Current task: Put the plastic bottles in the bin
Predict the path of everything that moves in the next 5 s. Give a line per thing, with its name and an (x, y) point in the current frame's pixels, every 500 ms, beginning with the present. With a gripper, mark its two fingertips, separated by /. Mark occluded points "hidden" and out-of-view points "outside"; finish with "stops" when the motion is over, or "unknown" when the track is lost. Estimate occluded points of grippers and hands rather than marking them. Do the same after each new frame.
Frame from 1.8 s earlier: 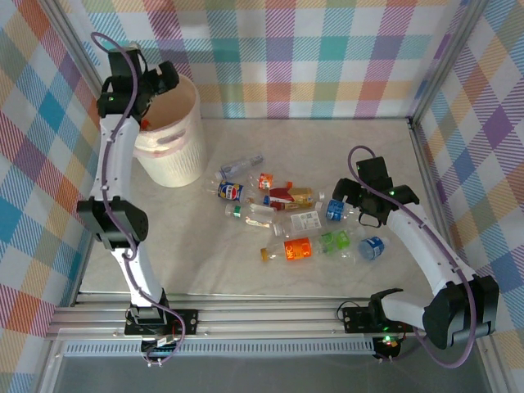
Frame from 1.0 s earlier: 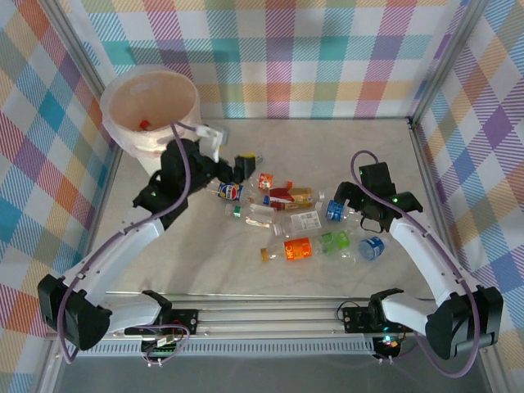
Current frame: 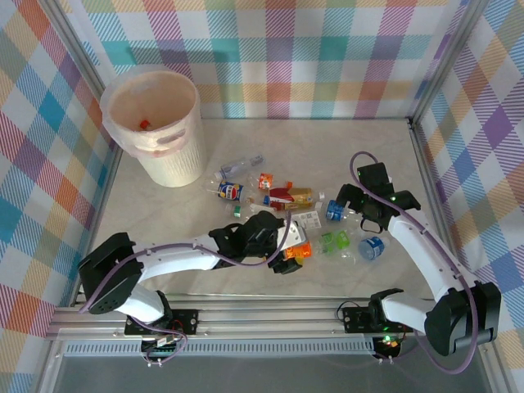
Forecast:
orange-label bottle with yellow cap: (292, 250) (292, 251) (292, 252) (292, 252) (292, 255) (290, 251) (271, 198) (243, 157) (205, 129) (167, 101) (157, 96)
robot's left gripper: (292, 233)/(301, 260) (295, 237)/(302, 264) (297, 238)/(303, 261) (296, 242)/(301, 261) (293, 247)/(298, 266) (292, 248)/(296, 264) (287, 214)/(297, 230) (219, 139)/(238, 143) (152, 87)/(172, 82) (139, 84)/(156, 78) (147, 97)/(163, 93)
robot's right gripper: (345, 198)/(374, 210) (345, 199)/(374, 211) (344, 200)/(373, 212) (344, 200)/(373, 212) (344, 200)/(373, 212) (344, 200)/(372, 212) (347, 193)/(375, 206) (351, 193)/(380, 206) (350, 193)/(379, 205) (348, 192)/(377, 203) (371, 205)/(398, 224)

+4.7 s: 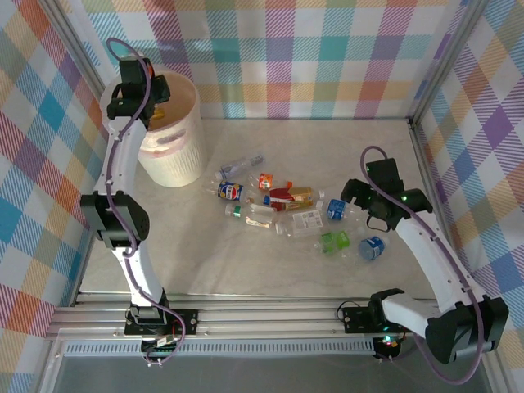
orange-label bottle with yellow cap: (155, 92) (159, 98) (161, 103) hidden hidden hidden hidden hidden hidden hidden hidden
clear bottle with light blue label: (366, 250) (366, 250) (366, 250) (366, 250) (366, 250) (365, 249) (364, 248) (369, 233) (360, 204) (330, 177) (308, 166)
robot's left gripper: (140, 89)/(157, 84) (148, 100)/(165, 96) (151, 107)/(170, 103) (146, 110)/(172, 104) (138, 101)/(168, 92) (140, 104)/(170, 92) (148, 107)/(175, 94) (183, 112)/(211, 105) (240, 139)/(263, 139) (291, 172)/(311, 179) (299, 177)/(319, 184)
robot's right gripper: (351, 193)/(380, 206) (381, 217)/(405, 240) (379, 225)/(397, 252) (376, 230)/(393, 256) (370, 232)/(384, 255) (370, 234)/(380, 252) (371, 233)/(379, 246) (381, 215)/(389, 227) (370, 183)/(377, 194) (331, 154)/(339, 161) (306, 146)/(315, 152)

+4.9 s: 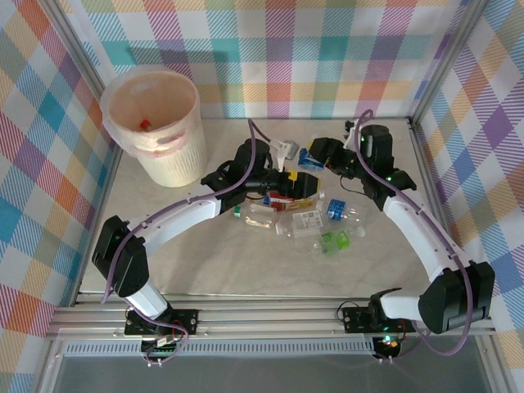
clear bottle with light blue label: (309, 166) (304, 163) (299, 159) (244, 123) (187, 87) (150, 73) (154, 90) (161, 103) (161, 115) hidden hidden
robot's left gripper: (299, 177)/(319, 184) (302, 176)/(312, 179) (295, 172)/(306, 175) (242, 142)/(255, 143) (163, 82)/(179, 79) (142, 89)/(157, 87) (152, 112)/(165, 111) (150, 119)/(173, 117) (146, 118)/(174, 115) (135, 106)/(168, 102) (169, 127)/(201, 125)
robot's right gripper: (309, 147)/(318, 152) (303, 143)/(312, 150) (304, 129)/(323, 141) (342, 136)/(369, 149) (351, 169)/(380, 183) (351, 185)/(381, 199) (353, 192)/(383, 207) (358, 208)/(385, 225) (352, 216)/(377, 235) (345, 220)/(368, 239) (341, 225)/(363, 244)

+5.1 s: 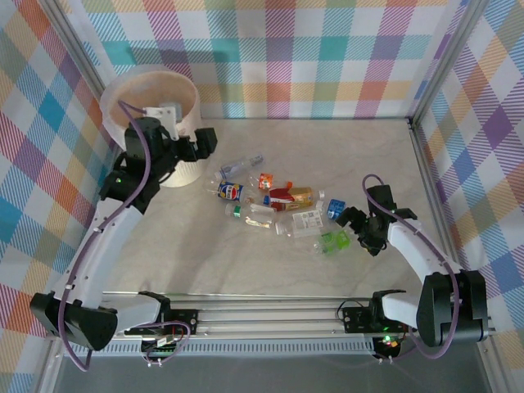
green-label bottle: (337, 241) (337, 241) (339, 245) (339, 247) (340, 235) (333, 202) (319, 190) (312, 185) (303, 178) (257, 138) (171, 83)
robot's left gripper: (179, 132)/(210, 131) (208, 149)/(237, 149) (211, 151)/(239, 150) (211, 151)/(239, 150) (225, 156)/(252, 158) (278, 181)/(301, 195) (296, 192)/(317, 208) (301, 196)/(313, 204) (295, 192)/(308, 200) (243, 153)/(259, 158) (161, 104)/(180, 102)
robot's right gripper: (341, 224)/(363, 244) (341, 226)/(361, 245) (341, 232)/(358, 249) (343, 232)/(356, 244) (345, 219)/(356, 231) (338, 185)/(349, 196) (320, 173)/(331, 181) (315, 171)/(327, 179) (310, 159)/(332, 173) (324, 155)/(349, 167) (323, 164)/(348, 176)

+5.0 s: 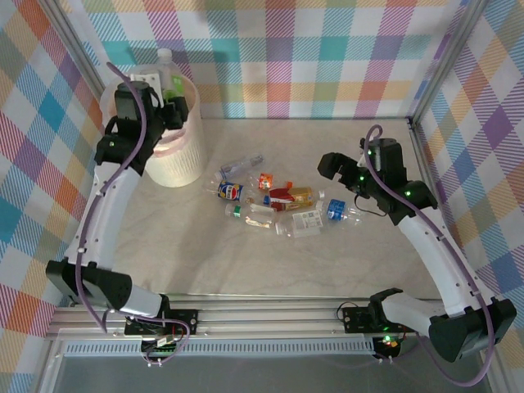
green-label bottle: (171, 83) (160, 85) hidden hidden hidden hidden hidden hidden (147, 125) stops
clear bottle with white label: (302, 223) (302, 223) (302, 223) (302, 223) (302, 223) (302, 223) (302, 223) (302, 223) (303, 224) (305, 228) (308, 232)
robot's left gripper: (161, 104)/(179, 102) (148, 105)/(165, 102) (143, 114)/(159, 112) (138, 123)/(163, 120) (133, 122)/(164, 117) (130, 116)/(162, 106) (185, 145)/(215, 143) (201, 154)/(229, 152) (206, 155)/(234, 154) (212, 157)/(241, 157) (226, 164)/(255, 169)
robot's right gripper: (323, 164)/(348, 176) (322, 169)/(348, 181) (321, 172)/(347, 185) (320, 176)/(345, 188) (321, 187)/(347, 200) (321, 203)/(349, 215) (303, 207)/(333, 213) (300, 206)/(329, 209) (301, 208)/(329, 211) (304, 214)/(333, 216) (310, 212)/(340, 217)

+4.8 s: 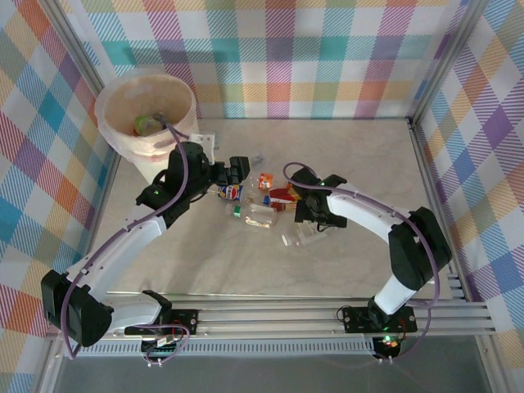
clear bottle with white label: (308, 232) (308, 232) (308, 232) (309, 232) (309, 232) (308, 231) (305, 231) (295, 225) (273, 187) (232, 134) (174, 95)
robot's left gripper: (217, 159)/(245, 160) (250, 179)/(278, 193) (293, 213)/(311, 238) (304, 215)/(320, 240) (303, 216)/(319, 240) (302, 216)/(317, 239) (303, 218)/(316, 237) (296, 215)/(310, 233) (281, 181)/(301, 198) (220, 129)/(247, 137) (142, 86)/(172, 84)
robot's right gripper: (307, 217)/(336, 220) (333, 199)/(363, 211) (358, 198)/(388, 214) (368, 200)/(399, 216) (372, 200)/(404, 216) (372, 200)/(403, 216) (371, 199)/(402, 215) (369, 198)/(400, 215) (366, 197)/(396, 214) (362, 196)/(392, 212) (359, 195)/(388, 211)

